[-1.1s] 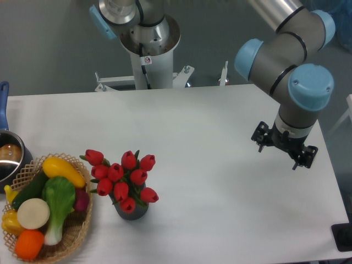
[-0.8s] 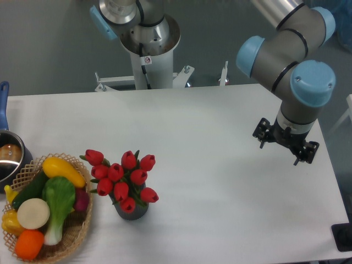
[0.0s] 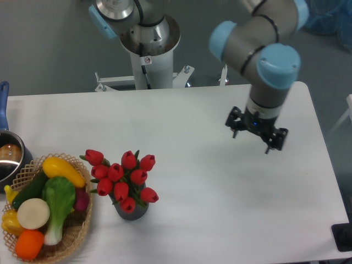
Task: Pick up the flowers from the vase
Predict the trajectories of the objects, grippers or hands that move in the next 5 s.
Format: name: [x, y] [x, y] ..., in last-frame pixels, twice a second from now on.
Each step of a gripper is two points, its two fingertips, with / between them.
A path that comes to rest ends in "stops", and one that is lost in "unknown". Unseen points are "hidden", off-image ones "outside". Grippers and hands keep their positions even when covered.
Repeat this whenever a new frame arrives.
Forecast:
red tulip bouquet: [124, 182] [124, 182] [124, 182] [124, 182] [124, 182] [124, 182] [122, 180] [115, 177] [113, 173] [111, 165] [114, 157]
gripper: [268, 150]/[238, 136] [241, 147]/[212, 134] [202, 153]/[173, 135] [179, 160]/[152, 138] [167, 169]/[141, 144] [155, 186]/[131, 160] [138, 186]/[118, 161] [125, 176]/[123, 174] [127, 173]/[126, 172] [122, 167]/[122, 166] [123, 159]/[123, 159]

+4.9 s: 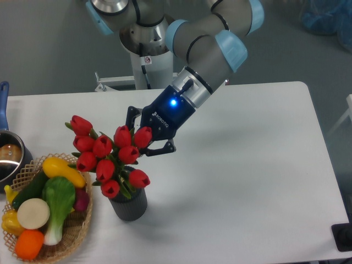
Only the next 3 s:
red tulip bouquet: [113, 158] [122, 153] [139, 148] [177, 154] [210, 165] [225, 165] [230, 160]
gripper: [123, 160]/[123, 159] [127, 158]/[127, 157] [147, 152]/[147, 152] [189, 156]/[189, 156] [221, 160]/[221, 160] [233, 158]/[233, 158] [241, 145]/[241, 145]

